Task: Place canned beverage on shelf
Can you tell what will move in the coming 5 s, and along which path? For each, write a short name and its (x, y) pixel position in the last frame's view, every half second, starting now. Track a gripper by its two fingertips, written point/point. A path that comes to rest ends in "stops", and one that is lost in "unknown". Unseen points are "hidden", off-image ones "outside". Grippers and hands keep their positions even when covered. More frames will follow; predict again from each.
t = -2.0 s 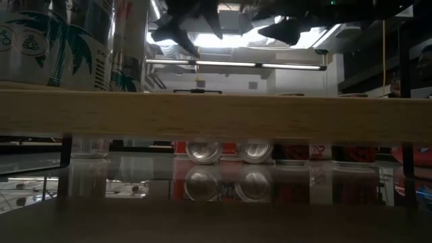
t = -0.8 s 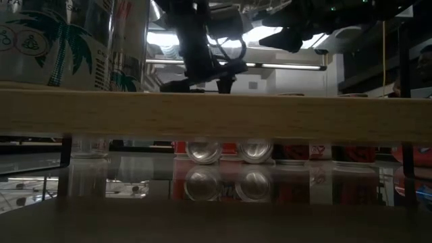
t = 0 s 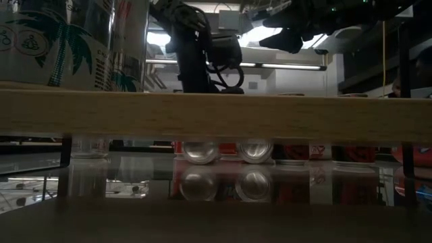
white Celsius can with palm print: (202, 147) (200, 147) (197, 147) (196, 146) (196, 146) (196, 146) (195, 146) (189, 146) (185, 146) (186, 146) hidden
left gripper: (181, 149)/(225, 148) (182, 149)/(224, 148) (183, 150)/(224, 149) (184, 150)/(224, 149) (187, 150)/(225, 150) (188, 150)/(226, 150) (187, 150)/(226, 150) (185, 150)/(224, 151) (182, 151)/(220, 154) (182, 151)/(219, 153) (183, 116)/(217, 116)

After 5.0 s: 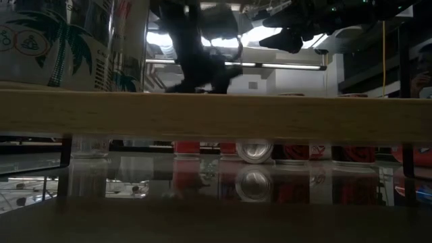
white Celsius can with palm print: hidden (181, 73) (201, 89) (214, 81) (217, 72) stops
left gripper: (183, 116)/(217, 116) (184, 63)/(213, 70) (194, 77)/(229, 73) (212, 68)/(239, 62) (216, 60)/(241, 52) stops
right gripper: (259, 43)/(262, 24) (259, 43)/(262, 24) (258, 40)/(260, 19) (253, 32)/(250, 7) (241, 40)/(237, 12) (242, 34)/(243, 8) (240, 43)/(221, 18) (238, 50)/(218, 30) (236, 52)/(218, 35) (234, 55)/(217, 41) (234, 56)/(217, 43)

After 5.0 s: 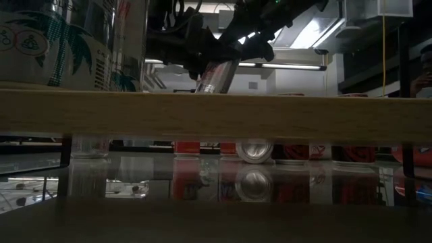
white Celsius can with palm print: (217, 74) (217, 73) (217, 65) (229, 60) (239, 56) (228, 41) (196, 39) (181, 41) (175, 42) (174, 40) (174, 39)
left gripper: (216, 61)/(241, 55) (216, 61)/(242, 54) (213, 60)/(242, 49) (221, 65)/(241, 52) (225, 66)/(235, 50) (196, 40)/(198, 18) outside outside outside outside outside
right gripper: (234, 56)/(217, 43) (234, 55)/(218, 42) (231, 48)/(217, 36) (241, 38)/(225, 28) (250, 30)/(233, 23) (242, 19)/(226, 4) (215, 9)/(197, 0) (202, 9)/(183, 0) (195, 9)/(176, 0) stops

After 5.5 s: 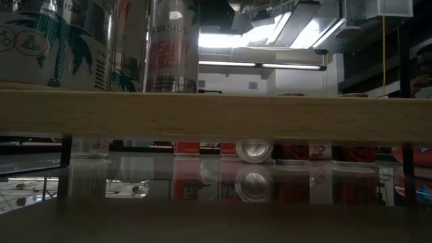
white Celsius can with palm print: (173, 37) (169, 35) (169, 35) (169, 35) (169, 35) (169, 35) (162, 35) (155, 35) stops
right gripper: (192, 7)/(174, 0) (189, 5)/(179, 0) outside outside (225, 59)/(228, 64) (210, 70)/(219, 82) (192, 78)/(198, 86) (179, 84)/(183, 90) (182, 84)/(187, 90) outside outside

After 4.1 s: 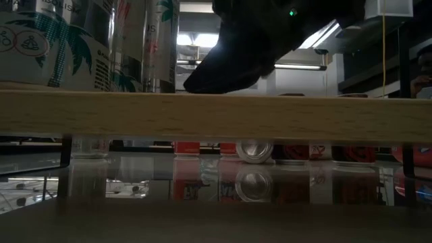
right gripper: (183, 84)/(188, 90) outside outside outside outside outside outside outside outside outside (251, 18)/(250, 3)

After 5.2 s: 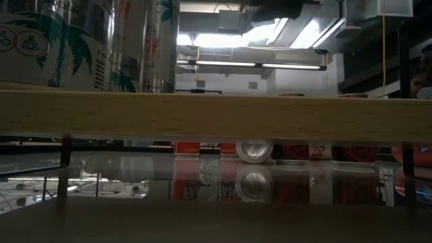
silver Diet Coke can: hidden (192, 45) (214, 34) (235, 24) (240, 10) (248, 27) (242, 31) (245, 35) (249, 37) stops
left gripper: outside (177, 35)/(196, 29) (196, 23)/(218, 15) (215, 11)/(240, 0) outside (211, 8)/(250, 0) (209, 14)/(244, 0) (213, 21)/(249, 6) (216, 26)/(254, 11) (216, 26)/(254, 12) (208, 19)/(251, 7)
right gripper: (251, 18)/(250, 3) (246, 39)/(243, 26) (252, 43)/(250, 33) (259, 46)/(257, 39) stops

